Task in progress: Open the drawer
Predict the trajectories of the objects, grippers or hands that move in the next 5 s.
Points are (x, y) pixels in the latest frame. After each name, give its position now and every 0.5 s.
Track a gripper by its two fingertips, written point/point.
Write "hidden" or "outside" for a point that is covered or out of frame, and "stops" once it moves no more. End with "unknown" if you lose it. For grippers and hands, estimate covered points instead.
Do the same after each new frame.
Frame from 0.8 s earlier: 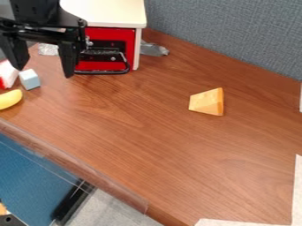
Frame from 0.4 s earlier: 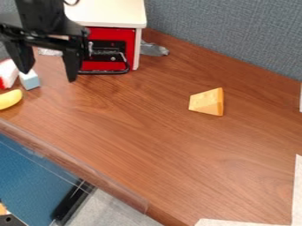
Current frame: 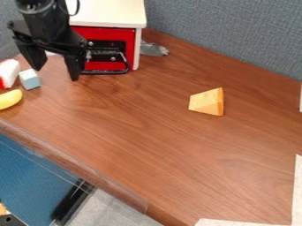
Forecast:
red drawer with black handle: (102, 48) (102, 48) (102, 48) (102, 48) (102, 48) (102, 48) (102, 49) (102, 56) (101, 62) (100, 66) (100, 68)
black robot gripper: (38, 71)/(75, 81) (55, 67)/(82, 81) (72, 63)/(90, 81) (84, 63)/(95, 84) (93, 66)/(99, 86) (99, 68)/(104, 89) (101, 71)/(105, 91) (100, 82)/(104, 102) (97, 94)/(101, 114) (95, 102)/(99, 123) (94, 107)/(98, 129)

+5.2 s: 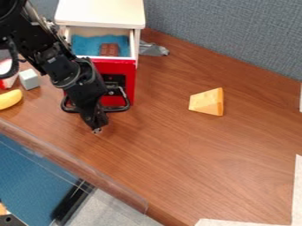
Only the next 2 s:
black robot gripper: (94, 108)/(98, 130) (94, 110)/(98, 132) (94, 112)/(98, 134) stops

